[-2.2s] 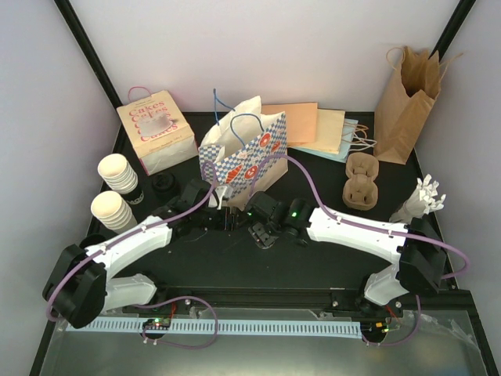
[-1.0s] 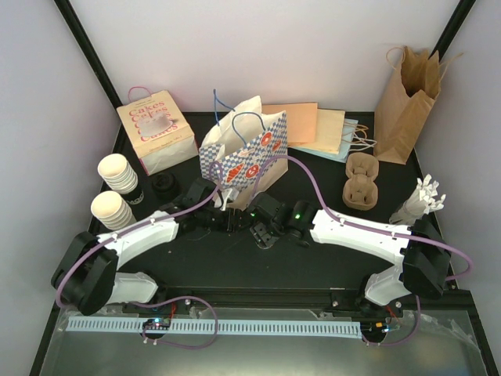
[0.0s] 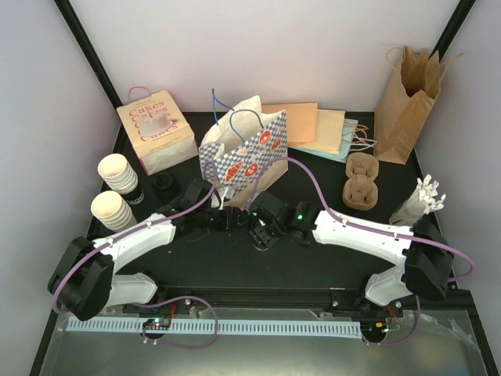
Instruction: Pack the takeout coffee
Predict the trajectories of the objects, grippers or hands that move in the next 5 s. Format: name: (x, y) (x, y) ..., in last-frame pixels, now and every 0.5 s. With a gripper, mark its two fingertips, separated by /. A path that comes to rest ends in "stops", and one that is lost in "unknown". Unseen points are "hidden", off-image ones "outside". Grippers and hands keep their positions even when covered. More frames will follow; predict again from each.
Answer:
robot's left gripper: (239, 223)/(250, 222) (244, 218)/(255, 216) (247, 219)/(257, 218) (246, 220)/(257, 219) (247, 220)/(257, 220) (247, 219)/(257, 219) (242, 219)/(254, 218) (231, 222)/(246, 223) (229, 220)/(243, 224) (227, 222)/(242, 226) (227, 223)/(242, 228)

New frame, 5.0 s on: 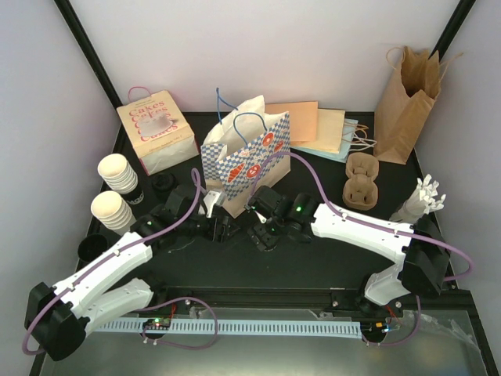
robot's left gripper: (227, 223)/(242, 228) (229, 225)/(245, 232) (226, 222)/(247, 231) (216, 216)/(240, 223) (226, 218)/(249, 229) (248, 221)/(270, 239) (256, 222)/(279, 241) (256, 223)/(279, 243) (255, 224)/(278, 243) (256, 223)/(279, 242) (257, 220)/(281, 239)
robot's right gripper: (252, 239)/(273, 222) (252, 238)/(276, 220) (253, 235)/(277, 217) (255, 231)/(279, 213) (266, 223)/(292, 209) (284, 224)/(306, 219) (282, 224)/(300, 221) (288, 218)/(307, 216) (289, 220)/(307, 218) (288, 222)/(302, 221) (288, 221)/(301, 221)

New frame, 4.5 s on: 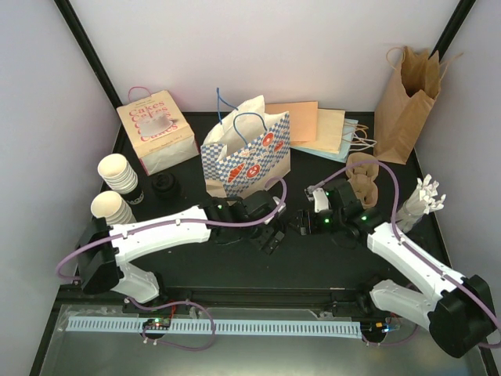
robot's right gripper: (287, 223)/(301, 222) (289, 220)/(301, 220) (289, 220)/(302, 220) (285, 223)/(296, 224) (284, 225)/(294, 226) (283, 227)/(292, 228) (283, 226)/(292, 227) (285, 223)/(295, 224) (285, 221)/(292, 222) (283, 222)/(290, 224) (281, 219)/(287, 221)

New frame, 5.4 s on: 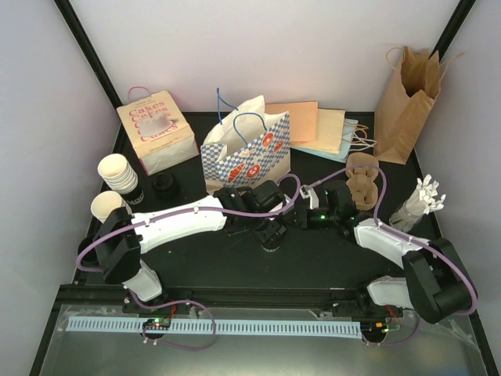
robot's right gripper: (280, 220)/(285, 221) (287, 217)/(294, 217) (293, 238)/(300, 238) (286, 241)/(292, 243) (282, 240)/(287, 243) (285, 240)/(290, 244) (292, 251)/(299, 255) (290, 251)/(298, 255) (289, 233)/(300, 234) (302, 226)/(318, 226) (301, 224)/(326, 225)

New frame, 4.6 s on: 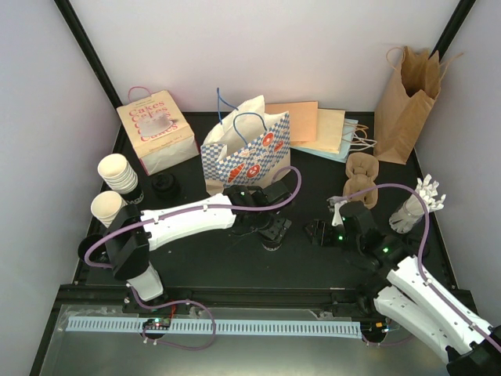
robot's left gripper: (262, 220)/(284, 233) (261, 217)/(286, 232) (242, 197)/(271, 210) (194, 188)/(224, 194) (190, 194)/(219, 199) (189, 197)/(218, 202) stops
robot's right gripper: (303, 227)/(320, 227) (301, 224)/(326, 225) (289, 218)/(315, 214) (264, 232)/(290, 219) (262, 235)/(288, 222) (262, 236)/(289, 222) (262, 235)/(289, 222) (261, 234)/(286, 222) (260, 234)/(284, 221) stops

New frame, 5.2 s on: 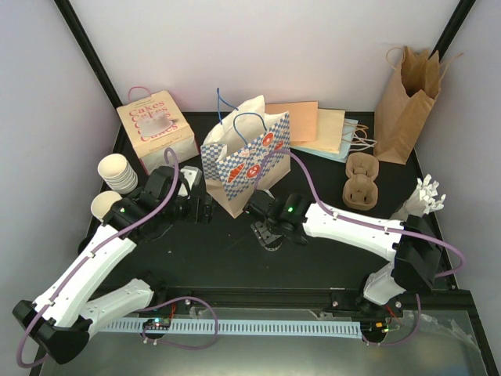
black lidded coffee cup: (271, 233) (277, 229) (285, 225) (292, 225) (294, 228) (293, 230) stops
robot's left gripper: (188, 198)/(216, 204) (186, 198)/(215, 204) (180, 189)/(210, 195) (165, 173)/(196, 176) (159, 152)/(192, 154) stops
robot's right gripper: (261, 231)/(281, 220) (267, 228)/(287, 216) (276, 223)/(296, 212) (283, 222)/(303, 212) (285, 225)/(306, 215) (284, 228)/(304, 218) (282, 228)/(302, 218) (281, 227)/(301, 217) stops

